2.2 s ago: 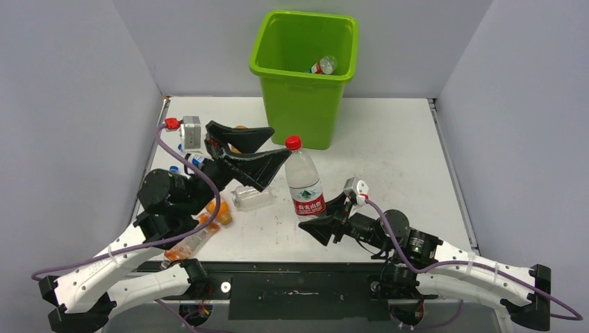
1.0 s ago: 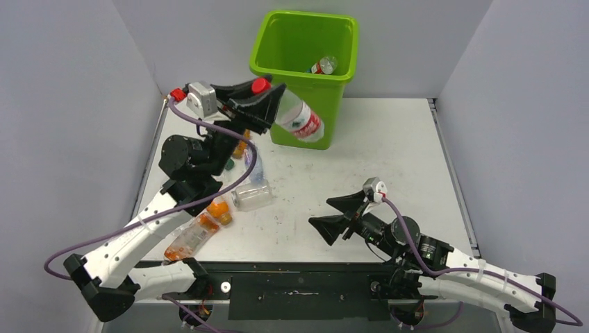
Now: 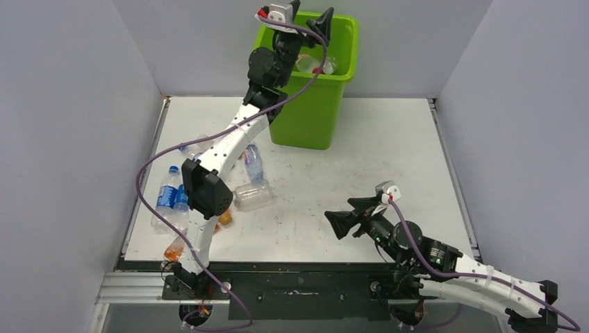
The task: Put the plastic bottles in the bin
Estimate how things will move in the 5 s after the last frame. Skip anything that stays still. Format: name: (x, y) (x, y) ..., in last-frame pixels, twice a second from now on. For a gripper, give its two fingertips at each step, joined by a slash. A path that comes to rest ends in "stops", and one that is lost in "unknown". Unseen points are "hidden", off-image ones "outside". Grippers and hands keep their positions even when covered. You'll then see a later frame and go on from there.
wide clear plastic jar: (252, 196) (252, 196) (252, 196) (252, 196) (252, 196) (252, 204) (253, 208) (254, 208) (255, 207) (266, 201) (283, 198)
robot's left gripper: outside/(331, 7) (275, 32)/(315, 47) (200, 150)/(234, 153) (198, 176)/(228, 174) (200, 178)/(231, 176) (206, 179)/(236, 178) (214, 180)/(244, 181) (203, 185)/(233, 184) (200, 183)/(231, 181) (201, 179)/(232, 176) (235, 180)/(255, 180)
robot's right gripper: (325, 212)/(347, 199) (328, 207)/(350, 198) (290, 225)/(311, 211) (269, 198)/(291, 190) (249, 181)/(267, 167) (253, 199)/(271, 185) (255, 210)/(270, 190) (246, 209)/(257, 184) (255, 214)/(265, 190) (267, 215)/(278, 198) (283, 217)/(297, 200)

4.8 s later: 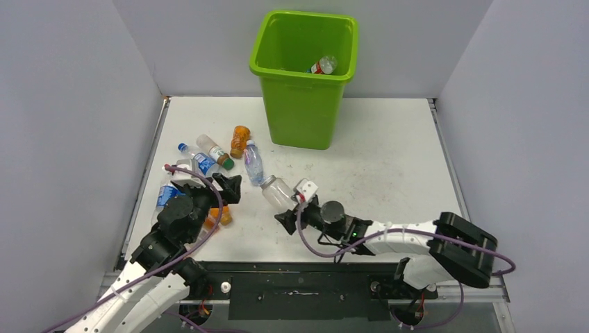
wide clear plastic jar: (280, 196) (291, 201) (294, 203) (294, 204) (294, 205) (294, 205) (294, 206) (289, 204) (283, 201) (260, 147) hidden
robot's left gripper: (213, 177)/(240, 175) (262, 184)/(273, 187) (270, 174)/(278, 182) (283, 182)/(292, 188) (286, 181)/(295, 187) (289, 179)/(294, 181) (289, 179)/(294, 181) (289, 182)/(294, 185) (277, 171)/(285, 176) (259, 143)/(272, 151) (256, 36)/(275, 45)
robot's right gripper: (276, 213)/(291, 197) (283, 222)/(297, 204) (283, 222)/(297, 204) (283, 224)/(296, 205) (282, 225)/(296, 206) (282, 224)/(296, 206) (283, 224)/(297, 206) (277, 226)/(295, 204) (275, 226)/(293, 205) (291, 228)/(310, 208) (304, 222)/(326, 209)

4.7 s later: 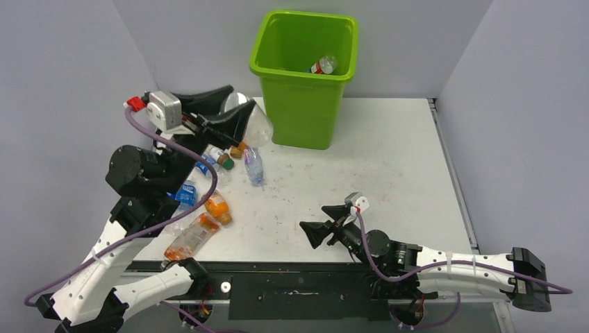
slim bluish bottle with white cap: (254, 164) (254, 164) (254, 164) (254, 164) (254, 164) (254, 164) (253, 159) (252, 157) (256, 154) (270, 161) (285, 170)
robot's left gripper: (237, 87)/(255, 97) (278, 18)/(296, 24) (283, 4)/(308, 10) (284, 27)/(319, 38) (180, 134)/(215, 130) (185, 173)/(215, 168) stops
robot's right gripper: (301, 222)/(321, 207) (309, 221)/(332, 209) (319, 213)/(344, 204) (318, 214)/(343, 205) (283, 208)/(308, 198) (258, 186)/(282, 180) (246, 172)/(269, 167) (248, 169)/(269, 167) (243, 160)/(264, 163) (247, 159)/(260, 162) (279, 180)/(285, 180)

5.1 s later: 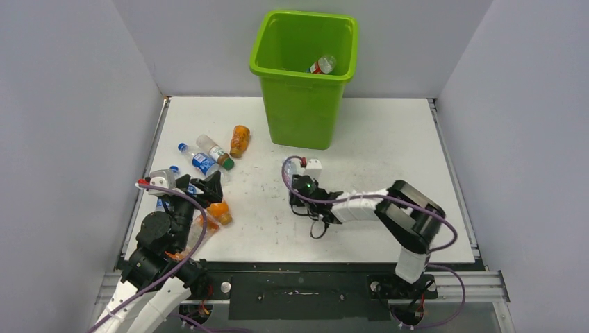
slim bluish bottle with white cap: (293, 178) (298, 186) (304, 195) (307, 203) (308, 204) (303, 195) (290, 170) (276, 145) (285, 109) (302, 70) (314, 43)
robot's left gripper: (189, 174)/(218, 170) (193, 173)/(222, 171) (206, 172)/(233, 172) (263, 166)/(276, 177) (291, 170)/(302, 181) (301, 178)/(304, 181) (292, 173)/(297, 177) (260, 132)/(268, 138) (224, 47)/(237, 51) outside (295, 21)/(311, 25)
robot's right gripper: (292, 193)/(299, 193) (306, 213)/(324, 209) (308, 219)/(313, 216) (313, 216)/(317, 212) (311, 217)/(315, 212) (312, 218)/(316, 214) (303, 218)/(321, 201) (305, 213)/(322, 197) (320, 213)/(342, 208) (321, 216)/(344, 212) (328, 214)/(352, 210)

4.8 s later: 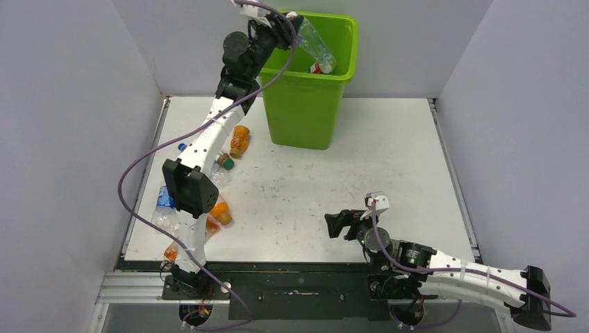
short orange juice bottle: (217, 208) (217, 208) (217, 208) (217, 208) (217, 208) (217, 208) (224, 209) (236, 210) (249, 212) (265, 218) (282, 226)
robot's left gripper: (291, 13)/(299, 15) (290, 22)/(318, 28) (204, 76)/(241, 83) (192, 166)/(224, 165) (179, 183)/(209, 176) (174, 186)/(204, 177) (176, 186)/(206, 177) (176, 186)/(206, 177) (176, 186)/(206, 177) (240, 179)/(265, 196) (274, 199)/(281, 232)
robot's right gripper: (326, 215)/(350, 211) (330, 215)/(354, 211) (325, 209)/(350, 204) (290, 220)/(313, 208) (250, 226)/(270, 213) (226, 219)/(245, 206) (221, 218)/(238, 206) (221, 217)/(233, 208) (242, 219)/(251, 212) (292, 223)/(301, 213) (312, 236)/(320, 225)

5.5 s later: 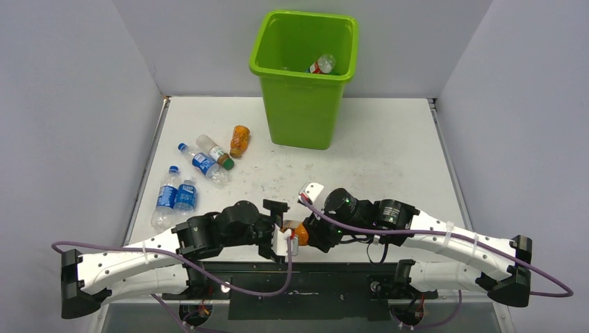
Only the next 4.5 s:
short orange juice bottle: (299, 233) (297, 225) (297, 223) (300, 218) (301, 211) (309, 165) (320, 112) (330, 58) (329, 61) hidden
robot's left gripper: (289, 208)/(288, 241) (294, 209)/(294, 243) (295, 218)/(295, 234) (299, 211)/(305, 229) (306, 210)/(313, 226) (301, 203)/(312, 225) (231, 167)/(259, 187) (181, 176)/(213, 177) stops
robot's right gripper: (310, 242)/(317, 231) (306, 235)/(314, 224) (305, 233)/(312, 222) (311, 213)/(328, 187) (293, 202)/(311, 179) (296, 198)/(303, 188) (322, 132)/(336, 126) (337, 43)/(351, 46) (320, 9)/(350, 17) (299, 38)/(330, 38)

